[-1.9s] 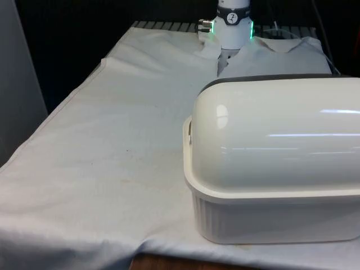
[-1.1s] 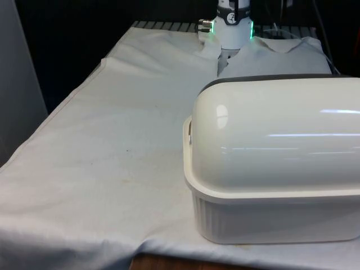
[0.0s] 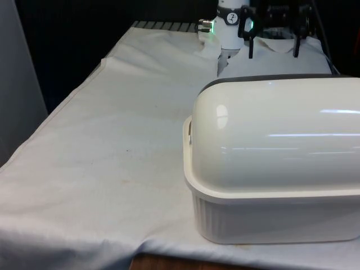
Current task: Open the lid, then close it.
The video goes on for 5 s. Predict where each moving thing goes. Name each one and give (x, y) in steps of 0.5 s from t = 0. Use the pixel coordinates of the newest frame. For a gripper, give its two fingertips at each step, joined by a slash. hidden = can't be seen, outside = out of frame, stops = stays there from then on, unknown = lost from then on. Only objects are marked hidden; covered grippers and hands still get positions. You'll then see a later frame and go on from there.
black two-finger gripper: (250, 58)/(295, 57) (252, 70)/(297, 69) (253, 84)/(298, 82) (253, 95)/(297, 93) (249, 99)/(293, 97) (248, 101)/(287, 100) (258, 102)/(283, 101) (267, 103)/(279, 102) (273, 100)/(278, 100) (274, 95)/(280, 95) (276, 89)/(281, 89)

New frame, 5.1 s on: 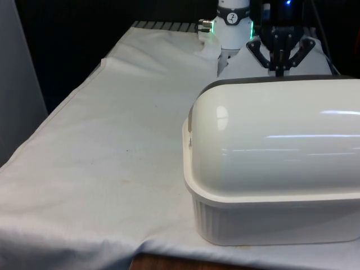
gray box lid with copper handle: (285, 101) (286, 103) (288, 105) (289, 109) (290, 113) stops
black two-finger gripper: (277, 88)/(282, 88) (280, 82)/(285, 82) (283, 76)/(288, 76) (288, 74)/(294, 74) (293, 67)/(298, 67) (296, 47)/(302, 47) (298, 30)/(304, 30) (300, 25)/(306, 25) (309, 29)/(315, 29) (300, 28)/(335, 30) (291, 33)/(346, 36)

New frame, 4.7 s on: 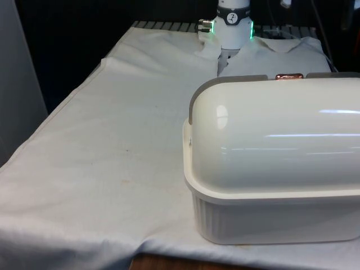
gray box lid with copper handle: (290, 114) (290, 114) (290, 114) (290, 114) (290, 114) (290, 114) (290, 114) (290, 114) (290, 112) (289, 108) (287, 104)
black two-finger gripper: (291, 26)/(345, 29) (290, 37)/(348, 41) (289, 48)/(350, 52) (283, 56)/(347, 61) (275, 64)/(339, 67) (284, 73)/(330, 75) (300, 81)/(316, 81) (303, 81)/(313, 81) (303, 81)/(309, 81) (299, 80)/(304, 80) (294, 80)/(299, 80)

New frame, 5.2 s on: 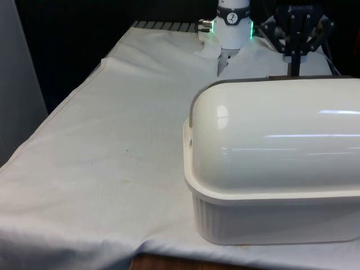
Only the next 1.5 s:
black two-finger gripper: (292, 79)/(297, 79) (286, 86)/(291, 86) (282, 95)/(287, 95) (277, 93)/(282, 93)

